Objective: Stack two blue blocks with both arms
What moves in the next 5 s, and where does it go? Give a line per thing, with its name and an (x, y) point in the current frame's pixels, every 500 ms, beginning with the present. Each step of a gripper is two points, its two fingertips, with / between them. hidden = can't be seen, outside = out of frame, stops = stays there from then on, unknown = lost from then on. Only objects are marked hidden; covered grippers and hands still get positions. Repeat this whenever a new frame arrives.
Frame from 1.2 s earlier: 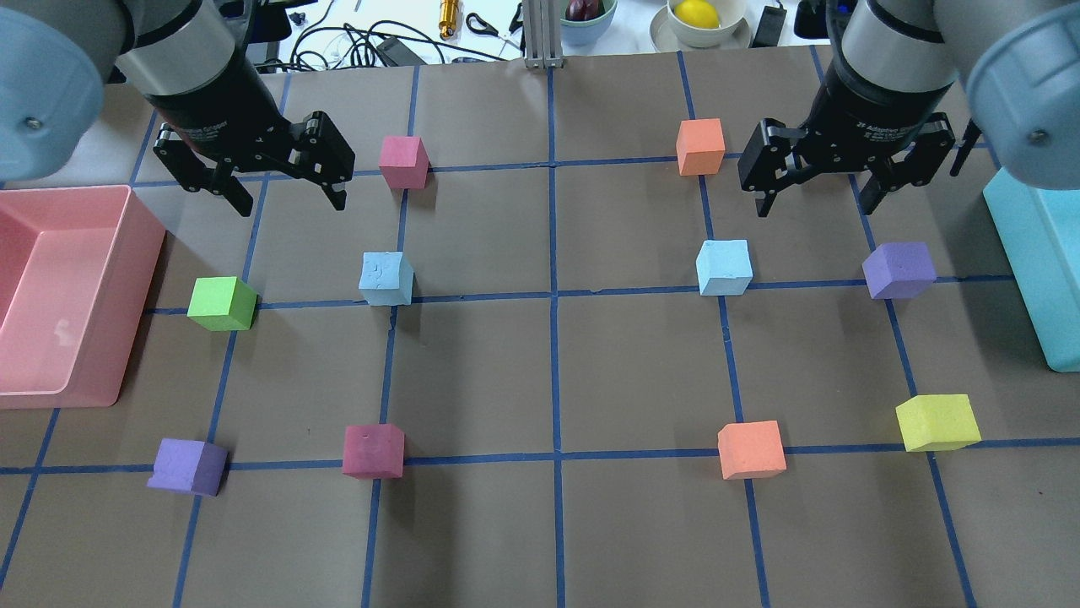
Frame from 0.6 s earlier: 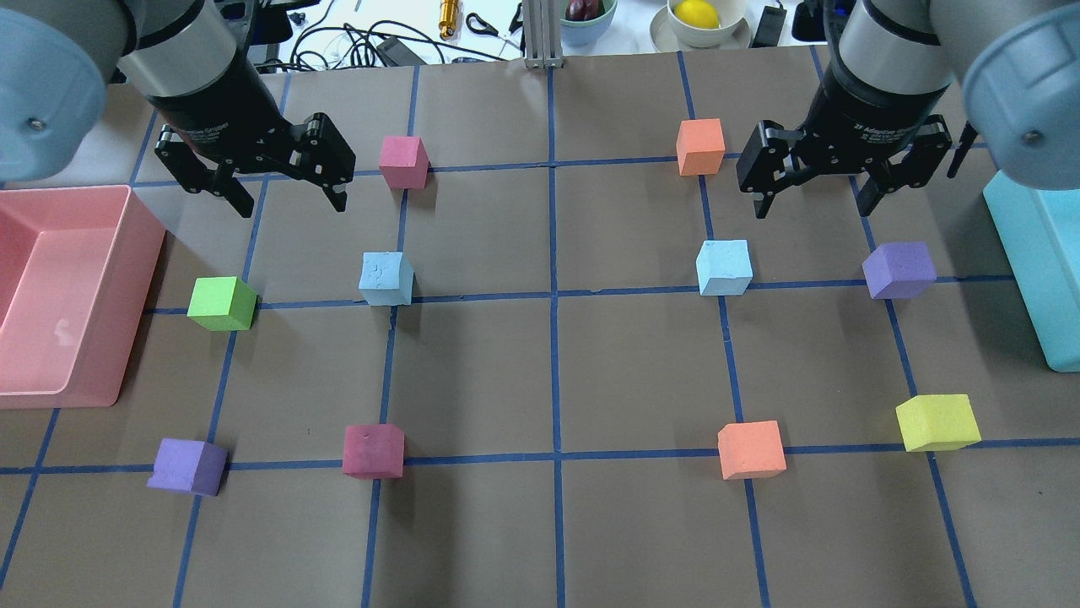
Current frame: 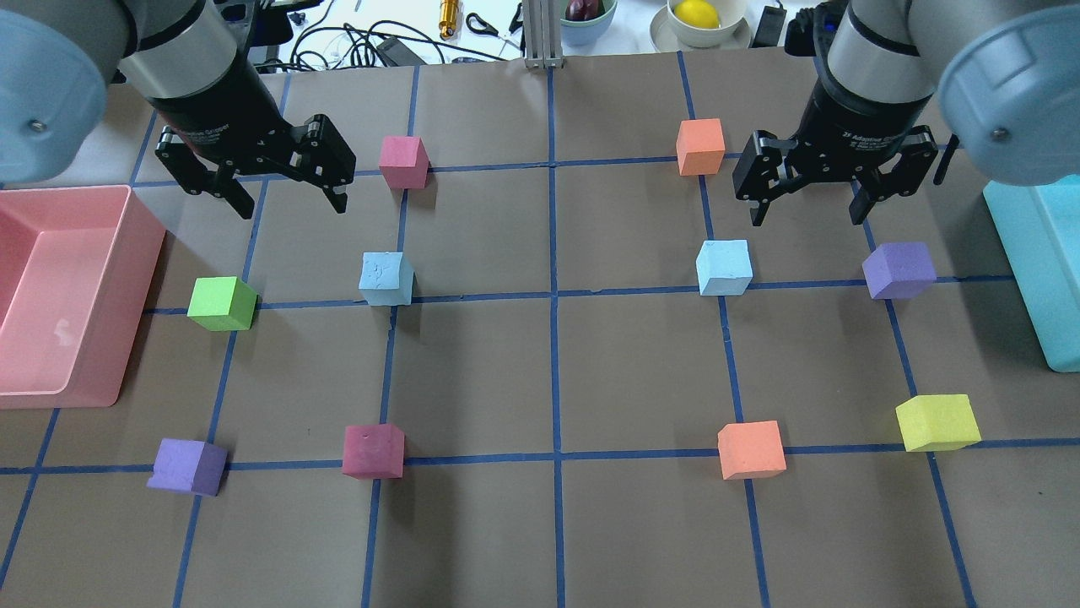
light blue block: (386, 279) (386, 279) (386, 279) (386, 279) (386, 279) (386, 279) (387, 279) (387, 273) (393, 260) (406, 245) (419, 229)
light blue block: (724, 267) (724, 267) (724, 267) (724, 267) (725, 268) (705, 254) (643, 244) (578, 259) (553, 268) stops
robot's left gripper: (257, 213)/(341, 207) (281, 217)/(358, 213) (327, 228)/(391, 224) (345, 254)/(405, 251) (355, 271)/(412, 269) (359, 282)/(415, 279) (362, 282)/(415, 280) (373, 280)/(405, 279) (368, 255)/(400, 254) (384, 238)/(414, 236) (396, 225)/(428, 224)
robot's right gripper: (758, 218)/(848, 217) (737, 214)/(814, 213) (710, 219)/(774, 219) (703, 268)/(765, 268) (704, 271)/(756, 272) (702, 261)/(738, 262) (625, 245)/(662, 250) (552, 263)/(586, 267) (538, 273)/(571, 277) (533, 275)/(577, 279) (536, 254)/(596, 261)

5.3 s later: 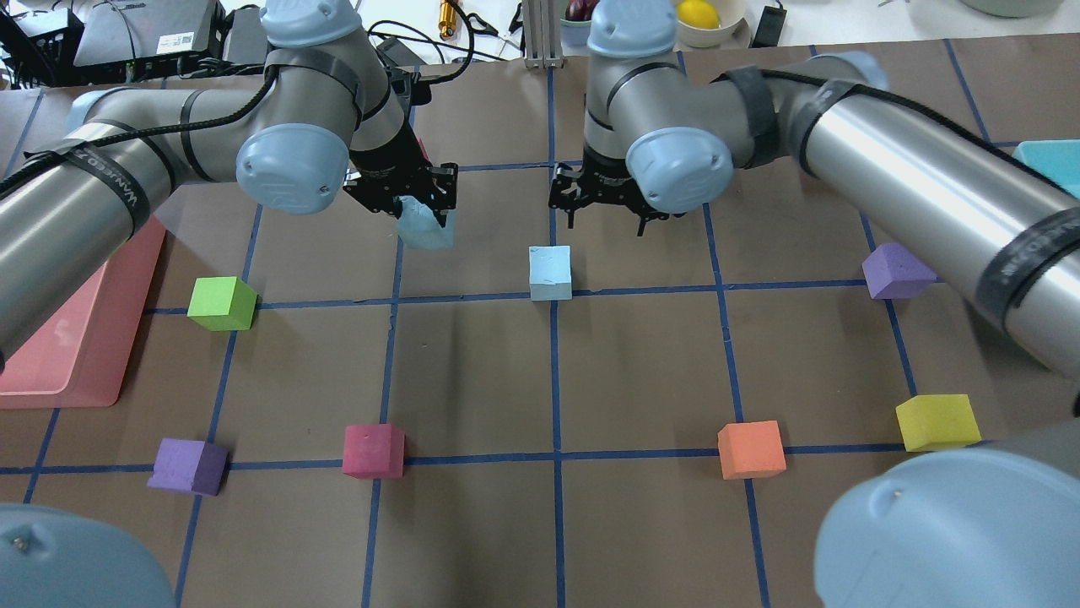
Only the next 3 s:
light blue block: (425, 221) (476, 226) (525, 241) (549, 251) stops
robot's left gripper: (410, 223)/(442, 222) (471, 228)/(504, 224) (525, 246)/(557, 242) (535, 260)/(566, 257) (521, 254)/(580, 249) (459, 212)/(525, 208) (308, 185)/(383, 184)
robot's right gripper: (576, 223)/(638, 231) (676, 186)/(750, 196) (730, 187)/(818, 191) (730, 192)/(818, 193) (762, 190)/(849, 189) (771, 198)/(861, 197) (771, 211)/(864, 211)

